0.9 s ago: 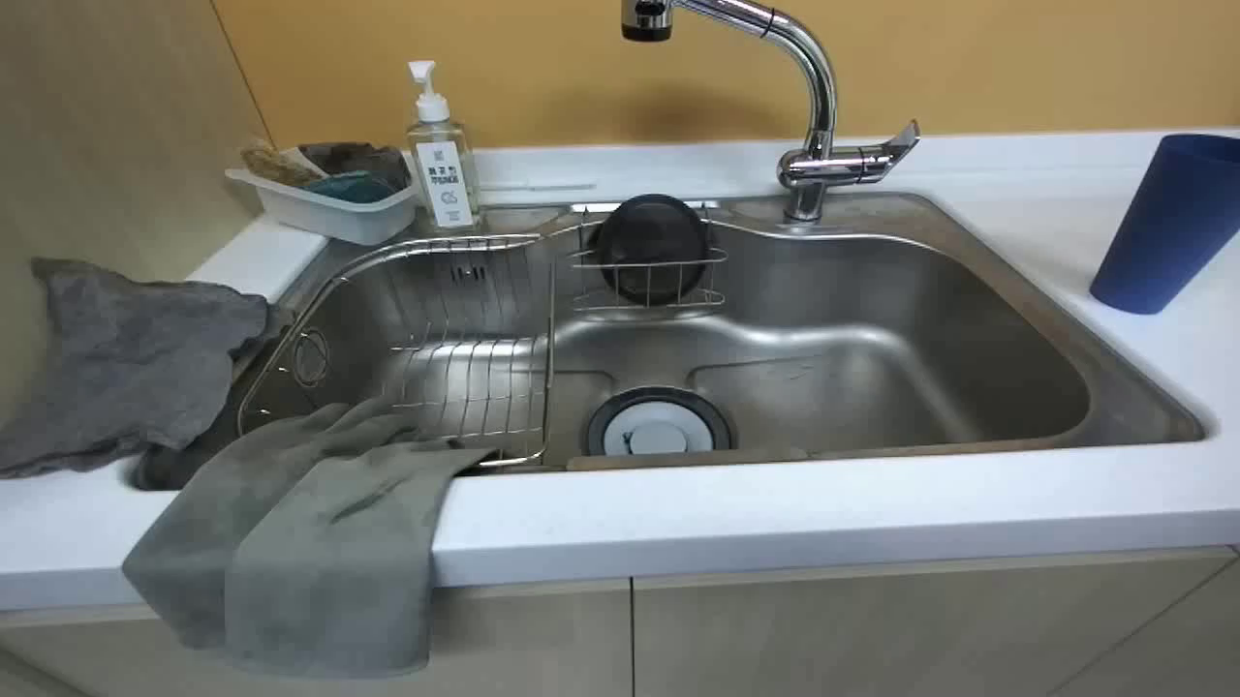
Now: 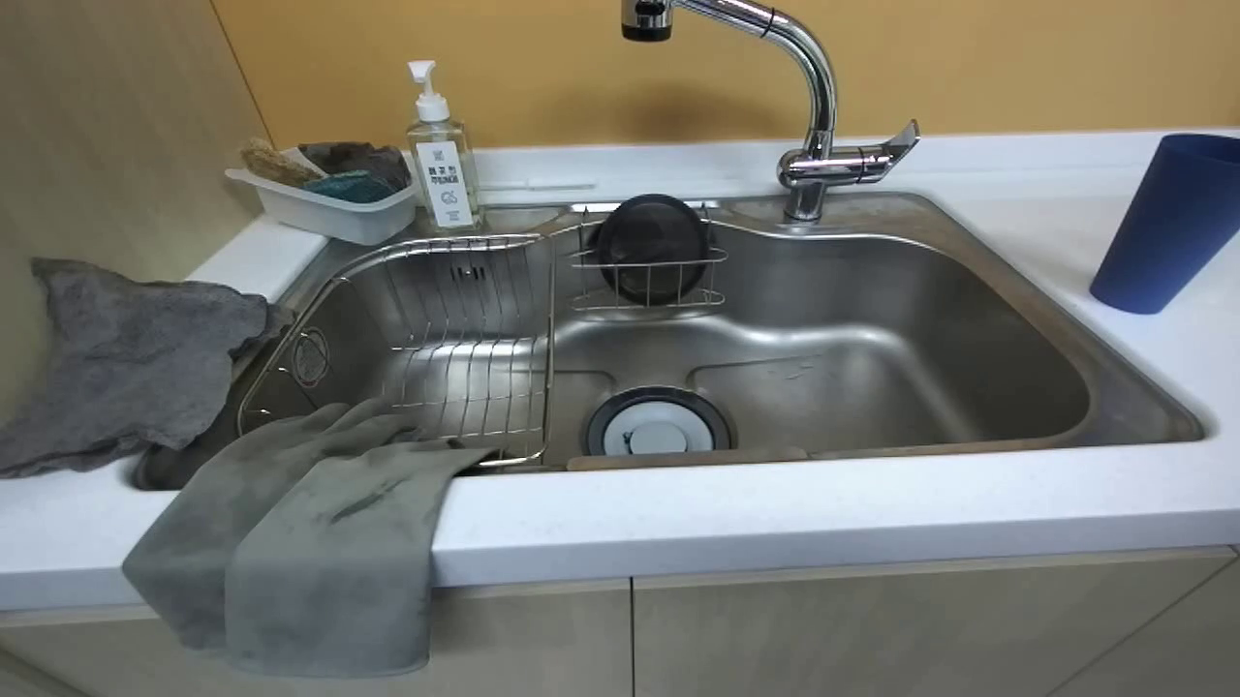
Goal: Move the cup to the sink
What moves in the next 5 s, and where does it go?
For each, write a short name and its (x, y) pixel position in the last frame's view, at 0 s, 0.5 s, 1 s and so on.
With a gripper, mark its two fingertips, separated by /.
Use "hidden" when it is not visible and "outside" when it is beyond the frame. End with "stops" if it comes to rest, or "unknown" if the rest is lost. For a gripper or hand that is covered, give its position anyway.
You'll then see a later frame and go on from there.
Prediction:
blue plastic cup: (1170, 221) (1170, 221) (1170, 221) (1170, 221) (1170, 221) (1170, 221) (1170, 221) (1170, 221) (1170, 221) (1161, 219) (1117, 212)
black robot gripper: outside outside outside outside outside outside (1201, 105)/(1238, 120) (1201, 113)/(1238, 130) (1201, 144)/(1238, 168) (1198, 171)/(1229, 195) (1164, 176)/(1187, 193)

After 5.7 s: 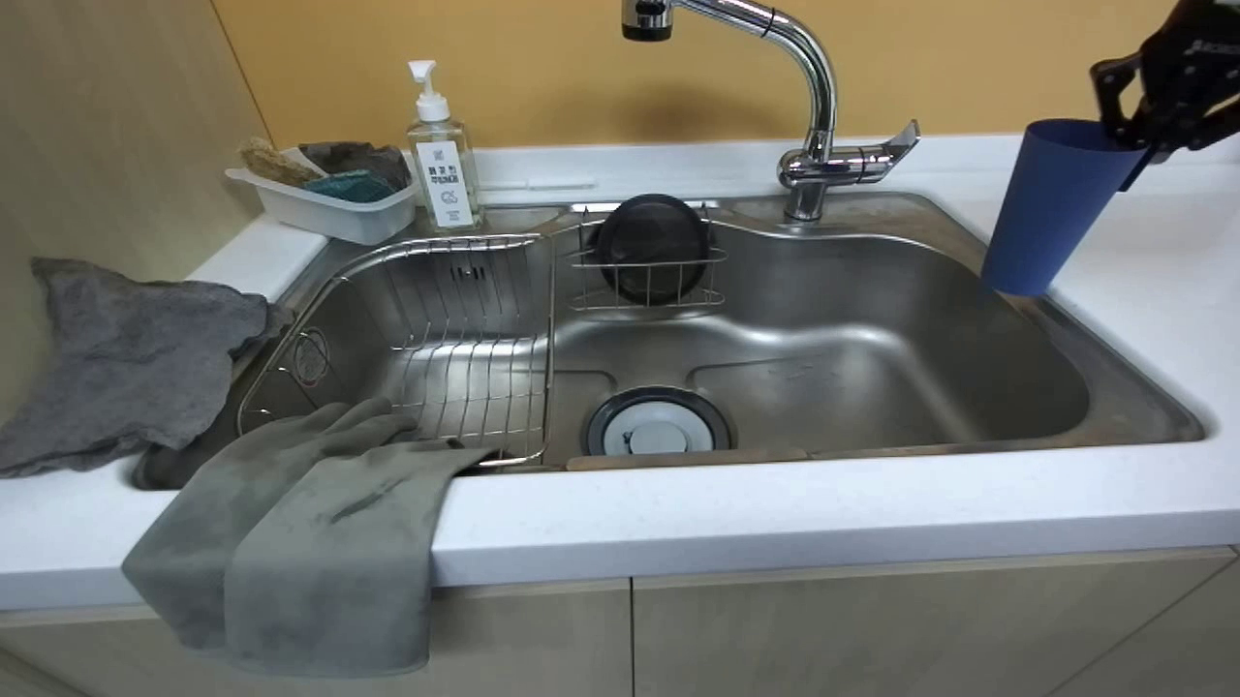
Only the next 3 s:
blue plastic cup: (1052, 201) (953, 243) (905, 294) (874, 331) (859, 346) (856, 355) (856, 356)
black robot gripper: (1114, 184)/(1124, 190) (1000, 226)/(1009, 230) (946, 279)/(956, 283) (908, 317)/(918, 321) (892, 332)/(902, 336) (884, 338)/(903, 342) (874, 333)/(911, 337)

